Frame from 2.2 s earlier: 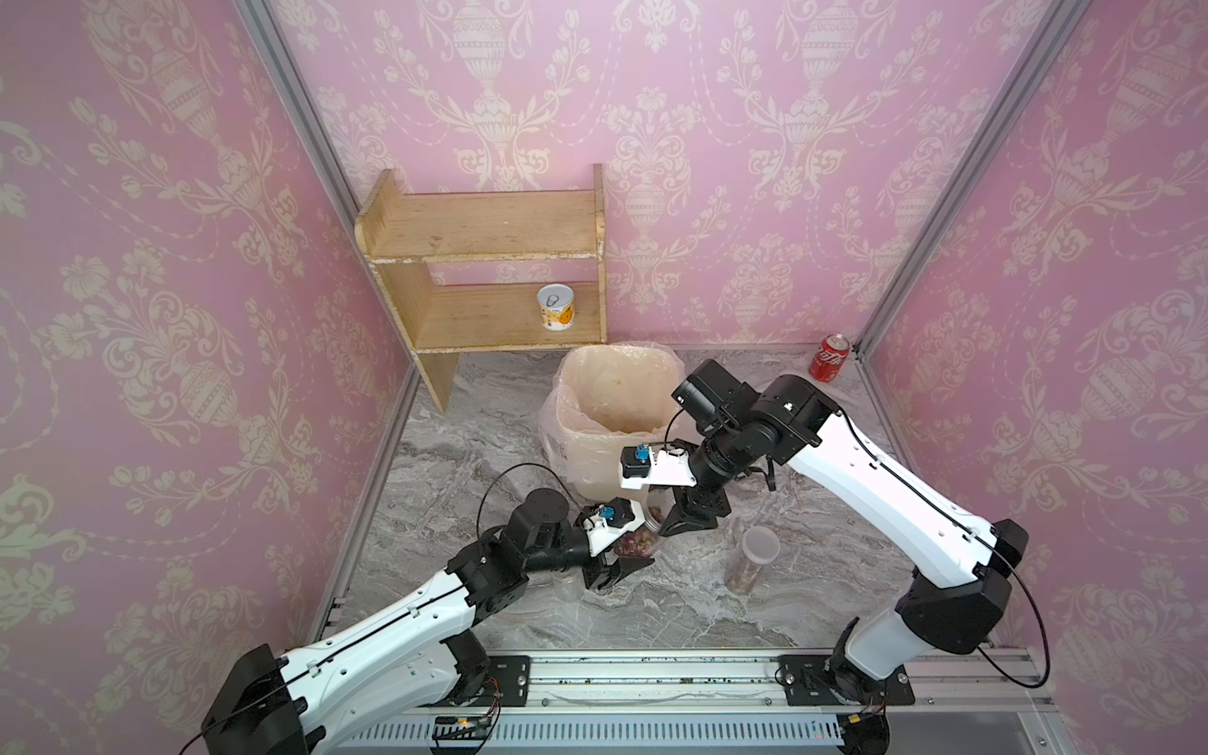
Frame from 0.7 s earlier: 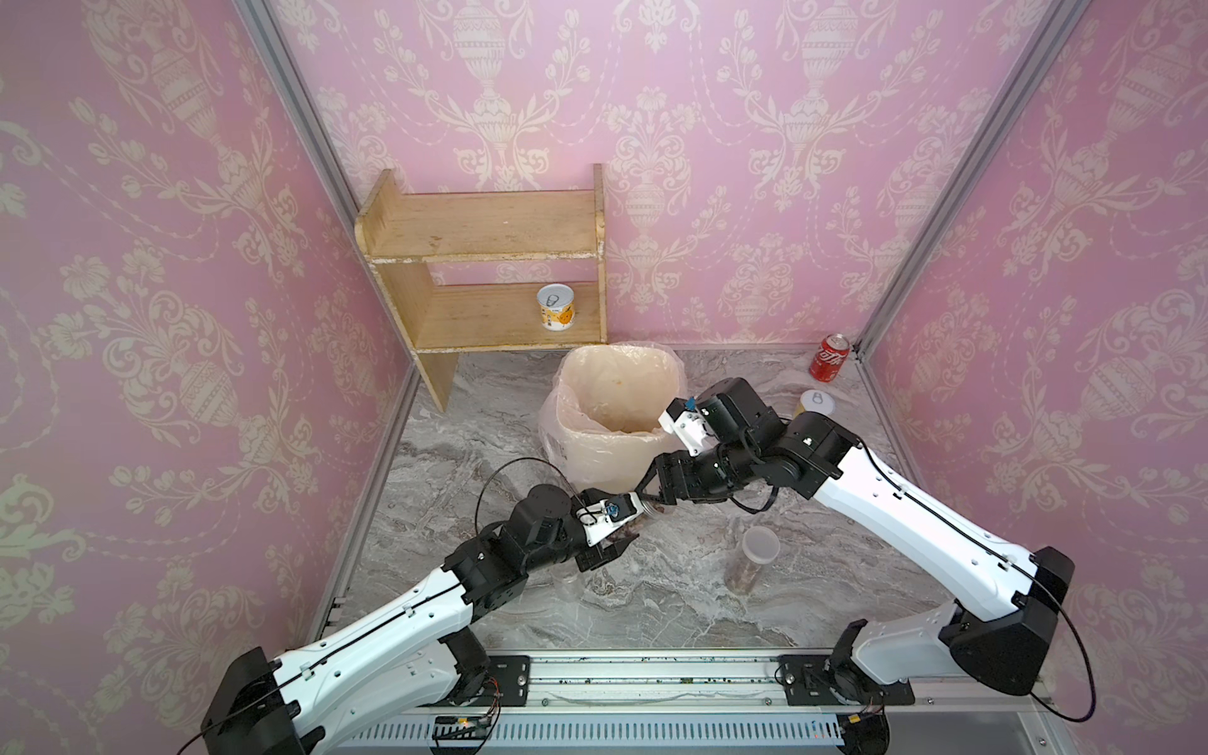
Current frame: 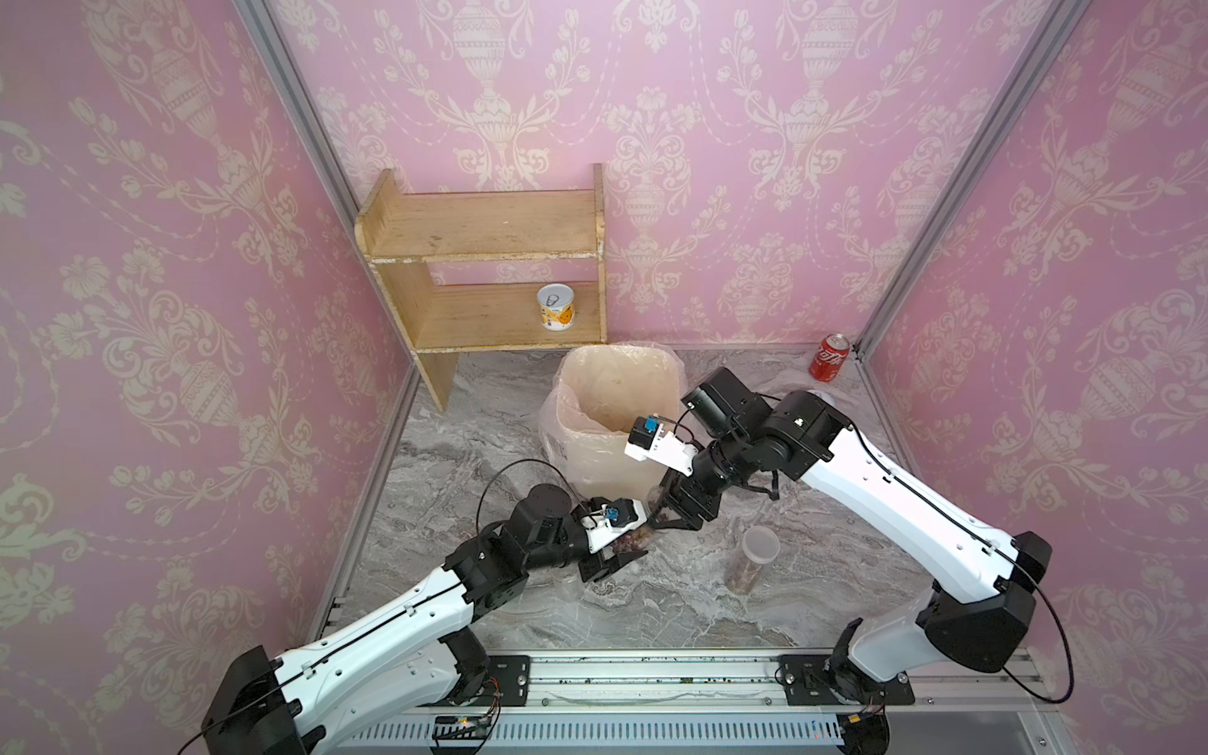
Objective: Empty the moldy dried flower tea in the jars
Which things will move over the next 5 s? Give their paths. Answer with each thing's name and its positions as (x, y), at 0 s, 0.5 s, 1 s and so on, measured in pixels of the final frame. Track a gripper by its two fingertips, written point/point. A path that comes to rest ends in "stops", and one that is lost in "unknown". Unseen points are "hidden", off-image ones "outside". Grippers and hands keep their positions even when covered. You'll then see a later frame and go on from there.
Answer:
robot's left gripper: (633, 515)/(645, 552) (646, 526)/(655, 564) (631, 501)/(646, 537) (620, 494)/(635, 529) (619, 494)/(634, 529) (618, 497)/(632, 533) (615, 496)/(630, 531) (615, 497)/(630, 532) (628, 514)/(640, 552) (631, 518)/(642, 555) (633, 505)/(646, 543)
robot's right gripper: (650, 525)/(659, 495) (664, 539)/(654, 499) (669, 520)/(683, 459) (647, 486)/(687, 472) (639, 492)/(674, 485) (638, 495)/(670, 488) (635, 495)/(665, 488) (635, 496)/(662, 489) (652, 529)/(657, 493) (660, 535)/(652, 494) (647, 541)/(648, 476)

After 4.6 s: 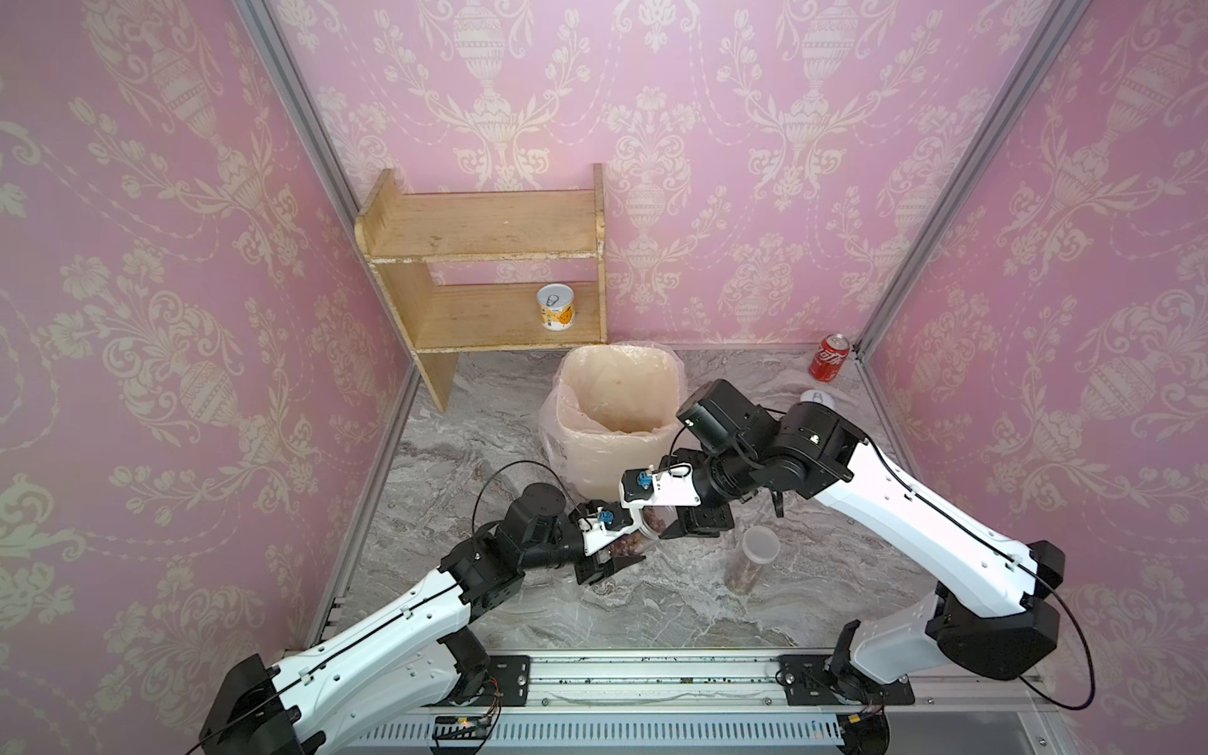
robot's left gripper: (632, 518)/(643, 556) (632, 503)/(645, 540) (623, 495)/(638, 531) (621, 496)/(636, 531) (619, 499)/(633, 535) (631, 514)/(642, 551) (634, 516)/(643, 555) (637, 512)/(647, 551) stops
robot's right gripper: (661, 536)/(653, 495) (651, 534)/(660, 473) (645, 488)/(685, 477) (635, 491)/(673, 487) (634, 495)/(661, 489) (654, 530)/(654, 492) (665, 540)/(651, 498) (667, 536)/(653, 493) (675, 550)/(670, 478) (653, 548)/(654, 484) (645, 536)/(647, 495)

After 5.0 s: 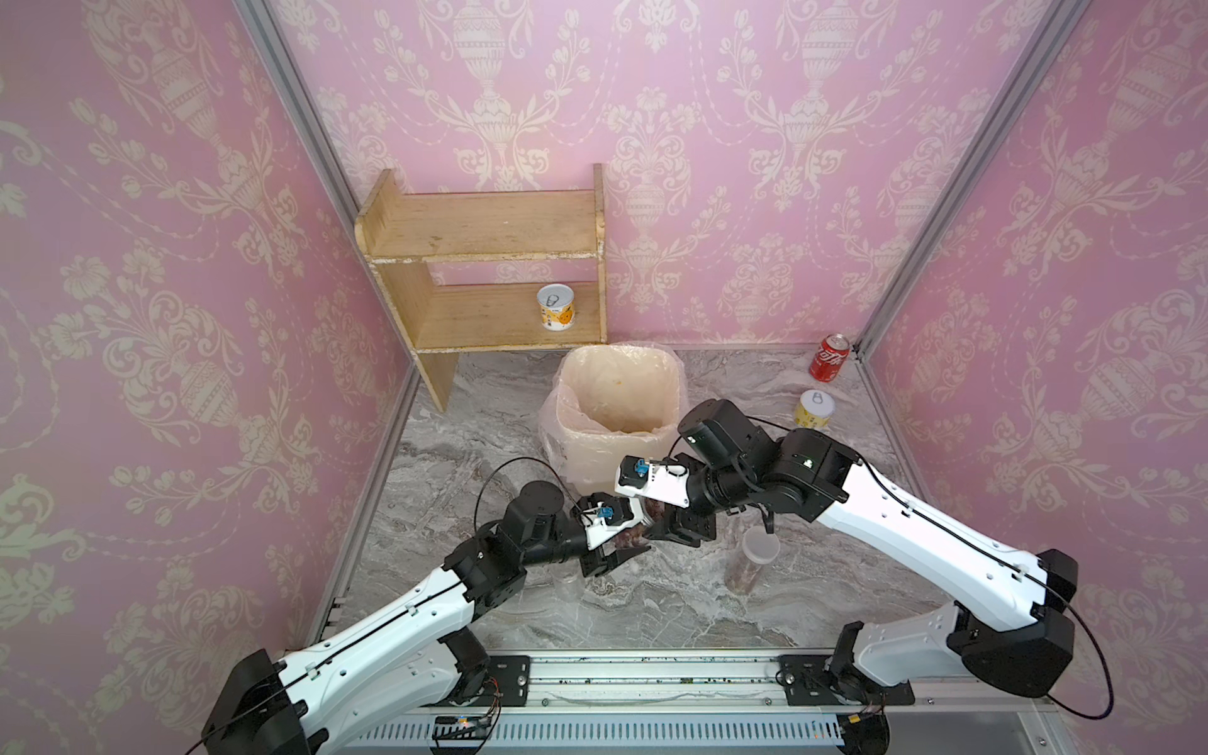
clear jar with dried flower tea: (636, 525) (636, 525) (636, 525) (636, 525) (639, 523) (636, 523) (636, 521) (636, 522) (636, 527) (629, 523) (598, 493)
clear jar lid: (655, 508) (655, 508) (655, 508) (655, 508) (658, 507) (655, 503) (654, 501) (654, 503) (661, 512) (678, 522) (678, 542)
robot's left gripper: (637, 508)/(648, 546) (636, 499)/(651, 548) (641, 493)/(656, 546) (647, 503)/(657, 542) (646, 500)/(658, 539) (642, 497)/(655, 535) (641, 495)/(654, 533) (640, 497)/(653, 535) (647, 508)/(657, 547) (641, 507)/(653, 544) (598, 478)/(620, 513)
robot's right gripper: (645, 536)/(647, 495) (646, 536)/(647, 497) (646, 538)/(647, 498) (646, 536)/(647, 496) (659, 542)/(665, 478) (652, 478)/(690, 457) (642, 491)/(679, 478) (638, 505)/(664, 490) (659, 534)/(652, 492) (679, 537)/(671, 491) (676, 560)/(682, 523)

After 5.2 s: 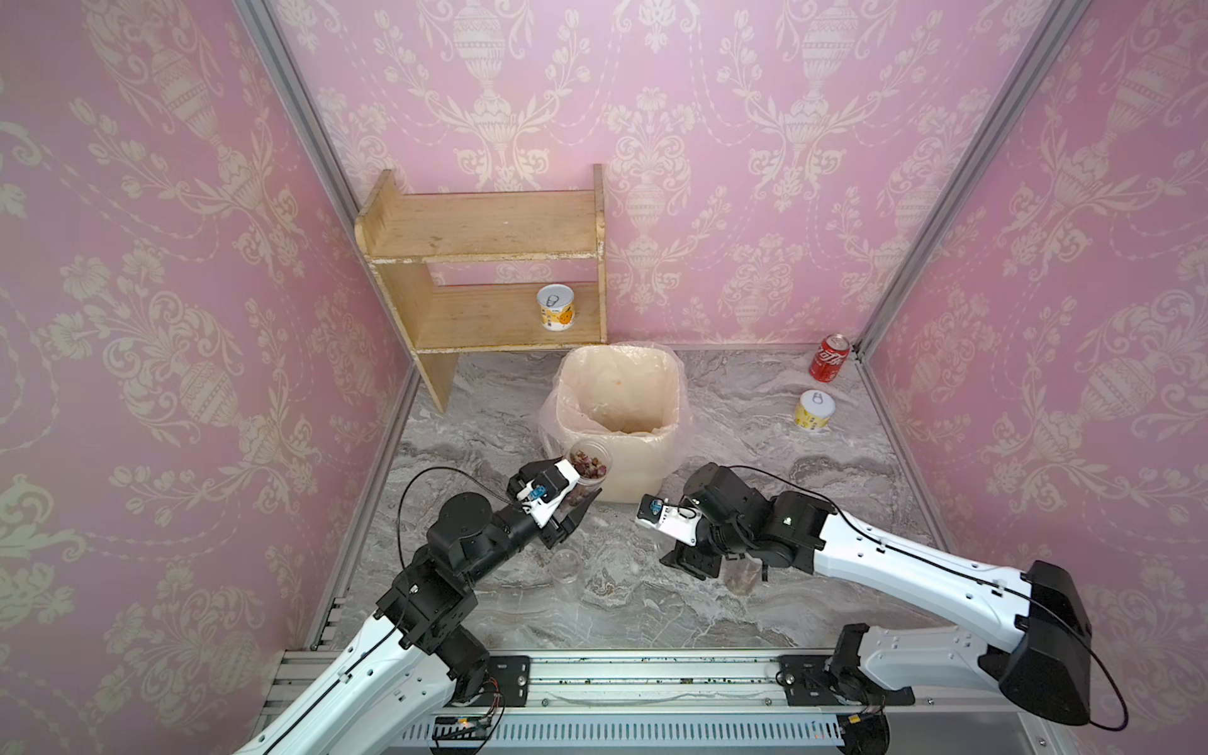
clear jar with dried flower tea: (579, 476) (568, 462) (566, 460) (566, 453) (572, 427) (582, 384) (587, 368) stops
clear jar lid: (672, 553) (640, 557) (627, 558) (617, 560) stops
robot's left gripper: (573, 457)/(599, 489) (560, 442)/(589, 472) (557, 438)/(586, 468) (555, 435)/(584, 466) (558, 406)/(587, 440) (570, 353)/(592, 388) (572, 343)/(583, 379) (568, 346)/(568, 381) (567, 338)/(560, 372) (574, 330)/(562, 362) (583, 333)/(567, 361)
robot's right gripper: (663, 560)/(671, 526) (633, 562)/(641, 531) (615, 555)/(624, 527) (614, 564)/(626, 521) (649, 584)/(657, 533) (667, 538)/(688, 485) (694, 474)/(739, 448) (697, 473)/(743, 454) (697, 477)/(743, 460) (696, 478)/(743, 463) (692, 481)/(736, 470)

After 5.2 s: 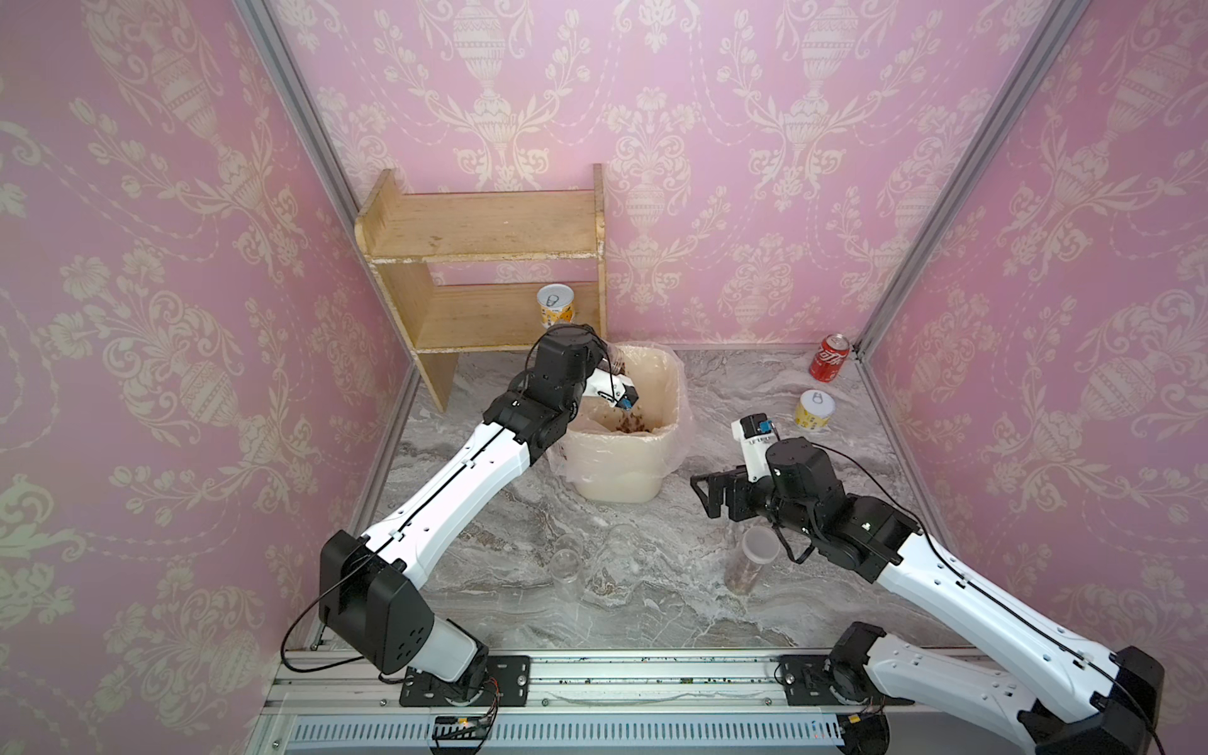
clear jar with dried flower tea: (597, 370) (600, 368) (600, 366) (591, 347) (594, 348) (597, 349) (597, 348) (599, 347) (599, 342) (595, 335) (590, 336)
robot's left gripper: (588, 328)/(570, 355) (597, 327)/(577, 351) (596, 327)/(580, 352) (577, 319)/(579, 353) (584, 328)/(590, 363) (586, 330)/(592, 364) (585, 328)/(592, 367) (577, 325)/(592, 377) (486, 311)/(555, 327) (517, 339)/(537, 303) (569, 342)/(564, 298)
robot's right gripper: (691, 481)/(735, 471) (690, 478)/(733, 472) (697, 447)/(730, 452) (671, 353)/(688, 376) (624, 328)/(634, 352) (608, 332)/(613, 348) (596, 336)/(597, 339) (604, 336)/(605, 339) (610, 330)/(610, 333) (611, 321)/(611, 324) (601, 319)/(601, 321)

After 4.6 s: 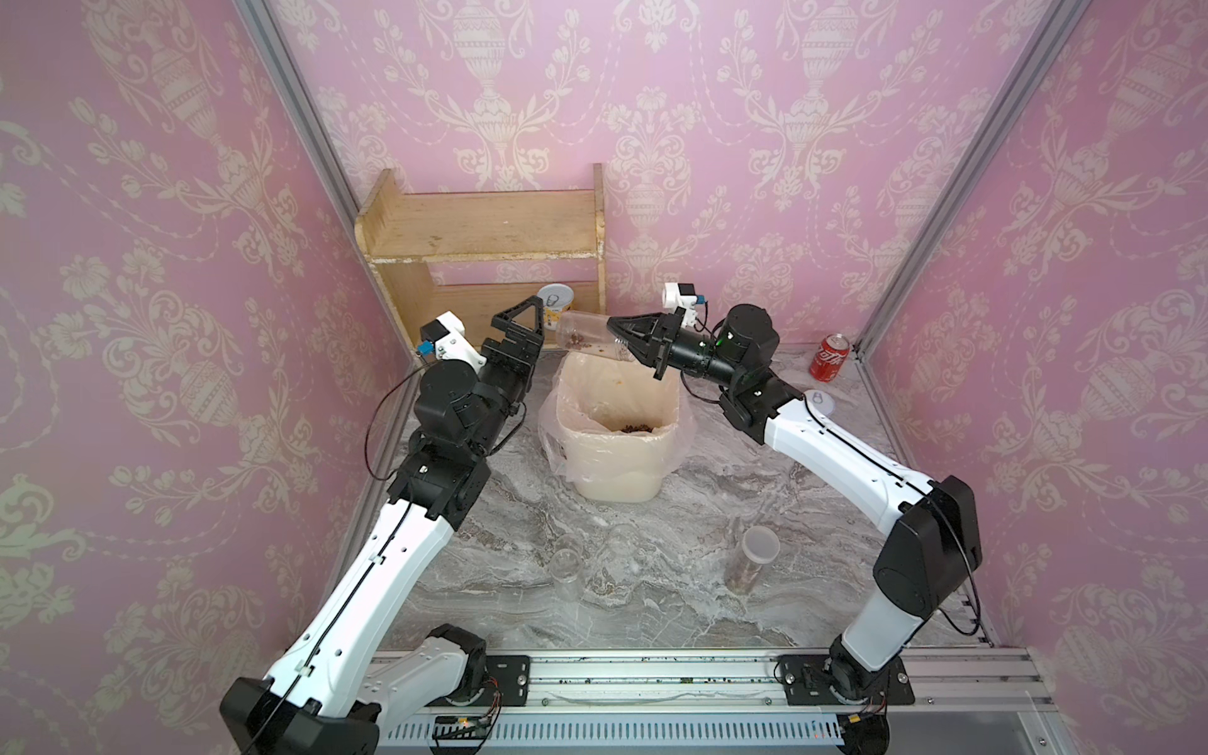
clear jar with dried flower tea: (593, 334) (589, 336) (587, 338) (586, 346) (585, 354) (590, 360) (589, 359) (587, 356) stops
robot's left gripper: (530, 340)/(539, 300) (571, 338)/(564, 296) (574, 333)/(569, 306) (561, 334)/(569, 310) (565, 337)/(594, 327) (587, 344)/(622, 350) (565, 341)/(600, 340) (574, 336)/(608, 335) stops
robot's right gripper: (609, 321)/(609, 323) (599, 320)/(599, 322) (599, 315)/(597, 328) (643, 318)/(642, 343) (667, 351)/(685, 376) (688, 404)/(721, 419) (693, 422)/(727, 435) (695, 425)/(730, 438) stops

